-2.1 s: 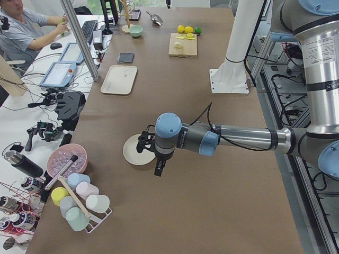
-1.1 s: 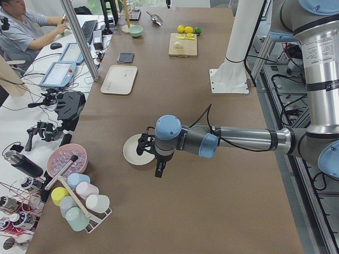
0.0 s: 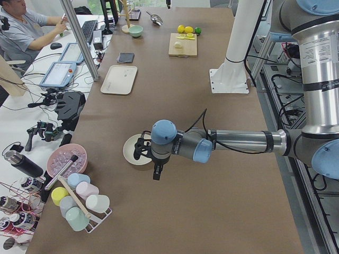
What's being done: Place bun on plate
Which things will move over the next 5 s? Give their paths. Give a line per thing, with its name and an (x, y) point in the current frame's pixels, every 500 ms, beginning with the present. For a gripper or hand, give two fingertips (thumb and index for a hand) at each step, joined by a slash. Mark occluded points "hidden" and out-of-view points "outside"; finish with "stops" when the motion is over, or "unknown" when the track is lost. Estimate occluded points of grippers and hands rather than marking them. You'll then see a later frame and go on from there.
round cream plate: (139, 150) (139, 150) (139, 150) (139, 150) (140, 148) (140, 128) (145, 104) (157, 85) (166, 77) (168, 76) (170, 76)
robot's left gripper: (157, 176)/(161, 158) (142, 172)/(144, 155) (141, 170)/(143, 155) (142, 170)/(144, 159) (143, 164)/(143, 163) (141, 145)/(141, 144) (148, 114)/(148, 113) (162, 93)/(162, 92) (171, 85)/(171, 85) (173, 85)/(173, 84) (174, 84)/(174, 84)
robot's right gripper: (169, 9)/(168, 5) (170, 10)/(168, 6) (169, 11)/(168, 7) (169, 11)/(168, 7) (169, 11)/(167, 7) (167, 11)/(166, 7) (168, 18)/(167, 14) (171, 32)/(171, 28) (176, 40)/(177, 36) (178, 45)/(179, 40) (178, 47)/(178, 43)

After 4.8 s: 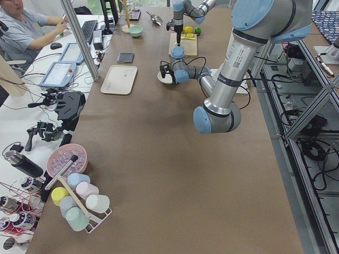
pale bun: (179, 45) (178, 44) (177, 43) (175, 43) (172, 50) (167, 61) (169, 70) (171, 75) stops
robot's left gripper: (174, 84)/(174, 84) (174, 84)/(174, 83) (175, 85)/(173, 80) (175, 84)/(172, 74) (173, 86)/(171, 75) (170, 105)/(169, 93) (164, 128)/(164, 115) (162, 129)/(163, 116) (162, 129)/(163, 116) (162, 129)/(163, 116) (160, 134)/(161, 120)
robot's right gripper: (178, 47)/(179, 42) (177, 48)/(178, 43) (177, 48)/(177, 44) (175, 47)/(175, 46) (169, 51)/(169, 49) (166, 62)/(166, 60) (167, 74)/(167, 72) (170, 77)/(170, 75) (170, 78)/(170, 75) (170, 79)/(169, 73) (165, 66)/(164, 60)

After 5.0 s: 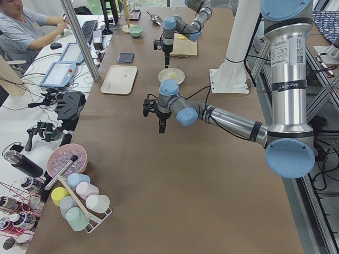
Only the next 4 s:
hand in image (person's right) on the left: (64, 22)/(68, 25) (55, 25)/(58, 28) (46, 28)/(49, 31) (40, 31)/(43, 34) (38, 34)/(41, 37) (39, 35)/(42, 38) (39, 35)/(42, 39) (41, 37)/(44, 40) (42, 39)/(46, 42)
robot's left gripper: (161, 133)/(162, 119) (155, 157)/(159, 141) (166, 179)/(169, 160) (168, 184)/(170, 166) (167, 181)/(169, 163) (168, 179)/(171, 161) (167, 177)/(171, 159) (162, 176)/(166, 158) (160, 176)/(164, 158)
robot's right gripper: (165, 68)/(165, 62) (160, 45)/(159, 40) (163, 24)/(161, 20) (169, 15)/(166, 11) (171, 10)/(168, 6) (169, 8)/(167, 4) stops

